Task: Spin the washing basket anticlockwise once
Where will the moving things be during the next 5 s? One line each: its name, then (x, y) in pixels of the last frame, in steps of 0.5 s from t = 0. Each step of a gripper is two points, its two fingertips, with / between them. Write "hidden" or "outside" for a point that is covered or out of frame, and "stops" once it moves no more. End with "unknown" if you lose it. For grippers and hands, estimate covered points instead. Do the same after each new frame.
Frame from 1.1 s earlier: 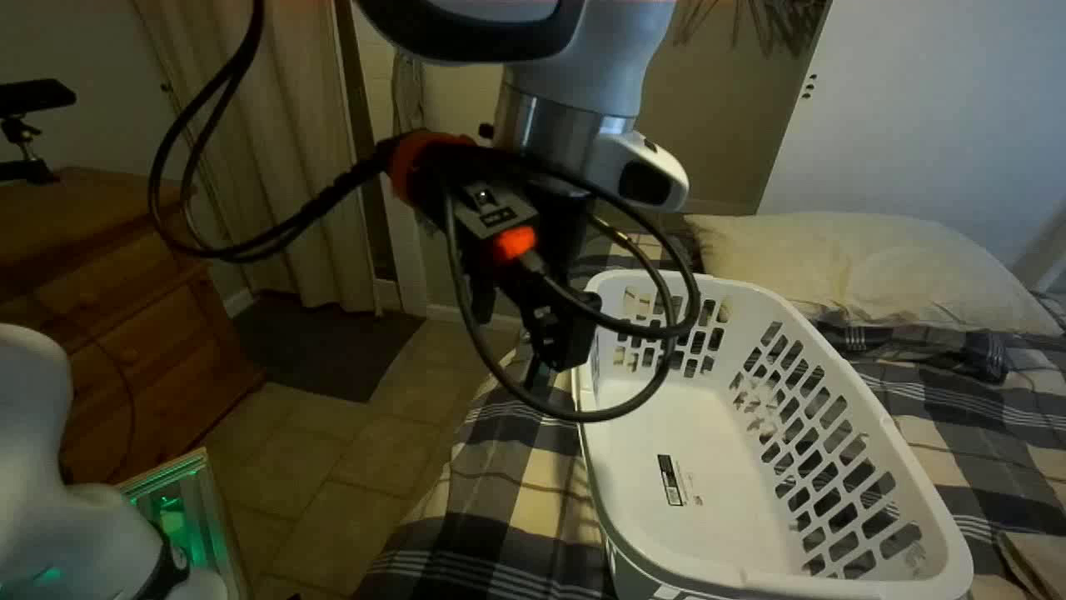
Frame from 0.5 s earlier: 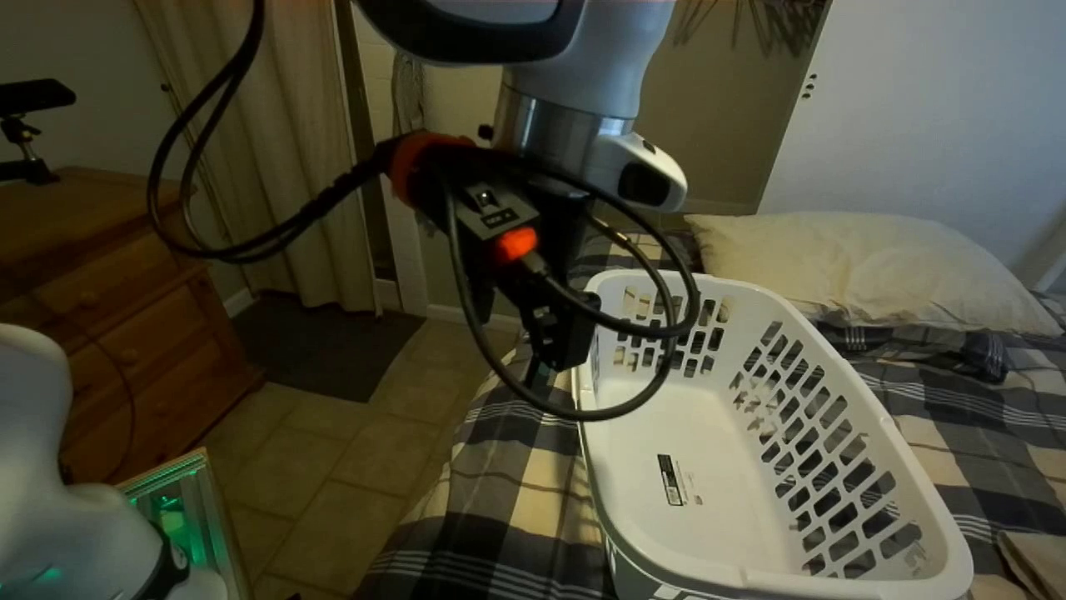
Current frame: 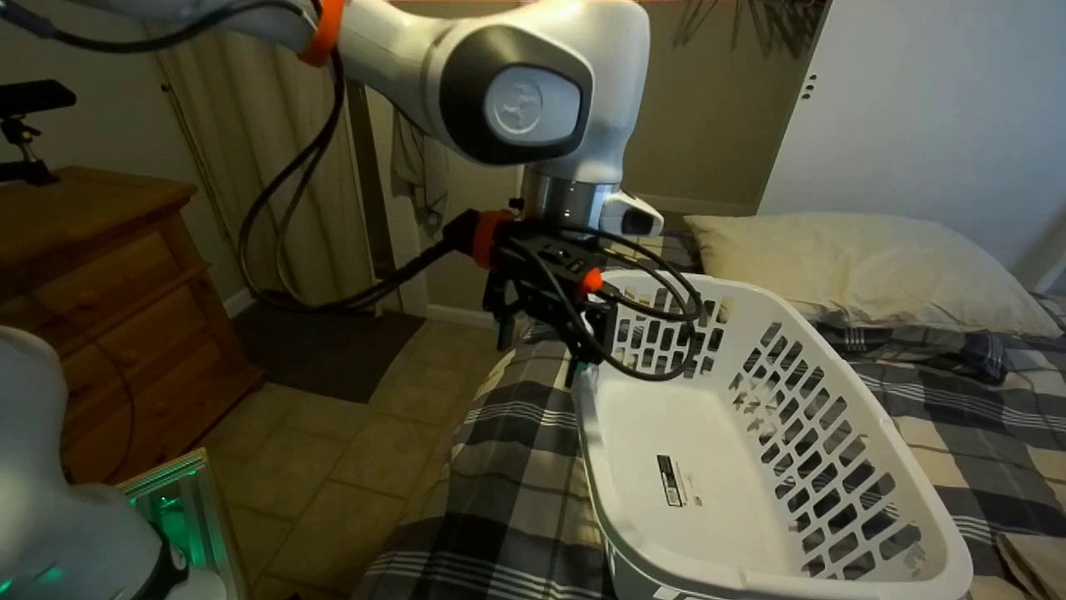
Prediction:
gripper: (572, 384)/(510, 352) (611, 348)/(549, 342) (606, 353)/(547, 348) (607, 352)/(547, 346) (619, 349)/(560, 349) (623, 353)/(567, 356) (606, 367)/(569, 369) (591, 379)/(571, 384) (581, 397)/(561, 405) (583, 397)/(564, 406) (581, 410)/(563, 421)

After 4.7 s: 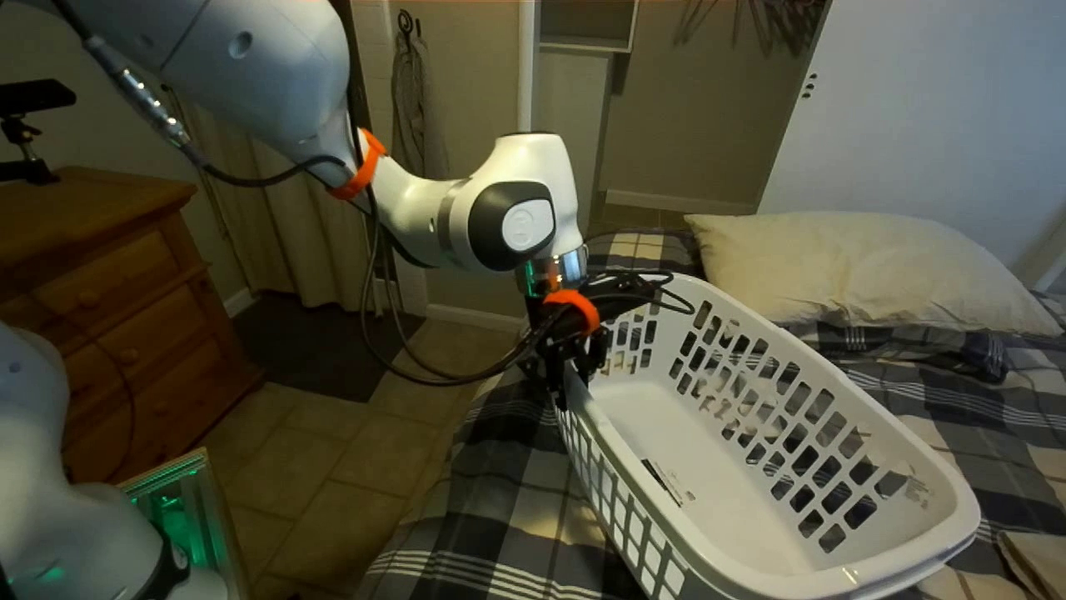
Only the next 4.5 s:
white plastic laundry basket: (755, 450) (746, 449) (737, 448) (729, 445) (729, 445) (738, 462) stops
gripper: (583, 399)/(565, 409) (580, 420)/(564, 431) (599, 449)/(586, 463) (620, 449)/(611, 464) (647, 435)/(644, 453) (639, 386)/(627, 423) (606, 304)/(565, 342) (592, 214)/(533, 252) (594, 161)/(527, 204) (594, 153)/(526, 197)

